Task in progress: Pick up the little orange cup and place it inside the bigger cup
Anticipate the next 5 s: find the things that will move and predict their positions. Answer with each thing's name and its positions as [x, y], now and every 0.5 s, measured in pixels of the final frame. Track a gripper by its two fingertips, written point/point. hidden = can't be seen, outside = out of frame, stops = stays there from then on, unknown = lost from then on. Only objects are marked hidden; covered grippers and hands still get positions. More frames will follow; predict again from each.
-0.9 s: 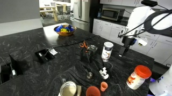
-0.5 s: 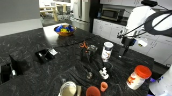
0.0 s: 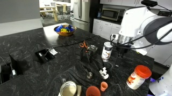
small orange cup: [104, 86] [104, 86] [104, 86] [104, 86] [104, 86] [104, 86] [104, 86] [104, 86] [104, 86] [102, 84] [101, 77]
gripper: [117, 60]/[116, 67] [116, 60]/[114, 68] [115, 66]/[115, 75] [109, 67]/[109, 77] [105, 70]/[107, 81] [105, 74]/[108, 85] [104, 75]/[107, 86] [103, 77]/[107, 88] [101, 79]/[105, 90] [100, 82]/[102, 88] [99, 78]/[101, 83]

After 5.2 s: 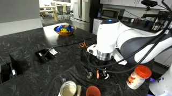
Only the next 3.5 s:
small orange cup: [100, 74] [96, 73] [93, 79] [93, 85] [93, 90] [92, 92] stops
gripper: [98, 74]/[100, 78] [93, 69]/[94, 74] [89, 79]/[92, 86] [90, 86]/[94, 93] [91, 89]/[95, 95] [89, 88]/outside [87, 85]/outside [87, 82]/outside

